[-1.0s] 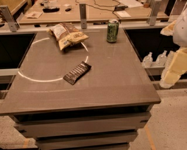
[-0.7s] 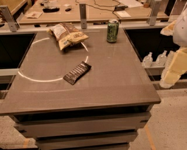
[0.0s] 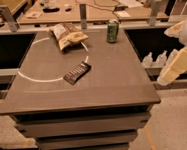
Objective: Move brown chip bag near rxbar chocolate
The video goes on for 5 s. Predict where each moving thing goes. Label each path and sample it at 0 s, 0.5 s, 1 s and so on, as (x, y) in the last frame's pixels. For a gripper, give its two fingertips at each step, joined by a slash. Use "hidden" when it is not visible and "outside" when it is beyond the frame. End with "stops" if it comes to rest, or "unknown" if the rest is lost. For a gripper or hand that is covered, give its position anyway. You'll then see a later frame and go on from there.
robot gripper: (161, 83)/(162, 74) (152, 78)/(155, 70) (142, 73)/(145, 66) (133, 68)/(137, 62) (128, 64)/(131, 57) (118, 58)/(121, 52) (111, 55)/(114, 49) (103, 52)/(106, 46) (95, 48)/(97, 42) (87, 49)/(89, 43) (80, 47)/(82, 41)

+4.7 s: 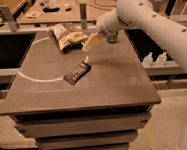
brown chip bag: (67, 35) (67, 35) (67, 35) (67, 35) (67, 35) (66, 35) (66, 35) (70, 36) (75, 41) (79, 47) (83, 53)
robot gripper: (85, 50)/(86, 44) (78, 46)/(80, 40) (75, 46)/(77, 40) (73, 48)/(75, 41) (74, 46)/(75, 40) (76, 43)/(76, 40) (75, 40)/(75, 37) (81, 37)/(80, 35) (86, 42)/(86, 39) (91, 50)/(91, 46) (96, 58)/(95, 54)

